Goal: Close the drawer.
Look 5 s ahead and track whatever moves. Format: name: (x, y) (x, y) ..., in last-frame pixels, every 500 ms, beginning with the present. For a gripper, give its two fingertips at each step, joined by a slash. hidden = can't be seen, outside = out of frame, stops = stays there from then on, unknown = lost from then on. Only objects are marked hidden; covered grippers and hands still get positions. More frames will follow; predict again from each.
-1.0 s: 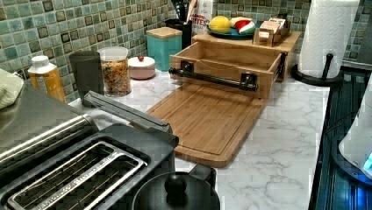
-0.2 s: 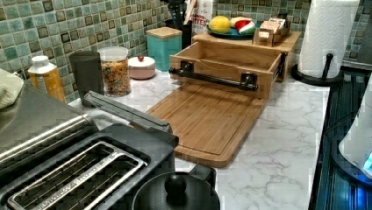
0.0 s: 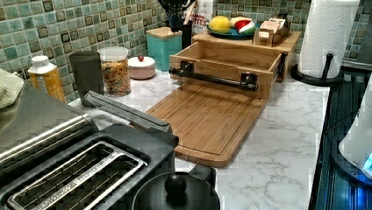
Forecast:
wooden drawer with black handle: (227, 68) (227, 68) (227, 68) (227, 68) (227, 68) (228, 67) (232, 64) (238, 58) (245, 52) stops
black robot gripper: (174, 32)/(177, 31) (192, 54)/(195, 52) (201, 76)/(203, 74) (196, 81)/(199, 79) (195, 86)/(198, 84) (203, 89)/(206, 87) (208, 82)/(211, 80) (215, 75)/(218, 73) (226, 65)/(228, 63) stops

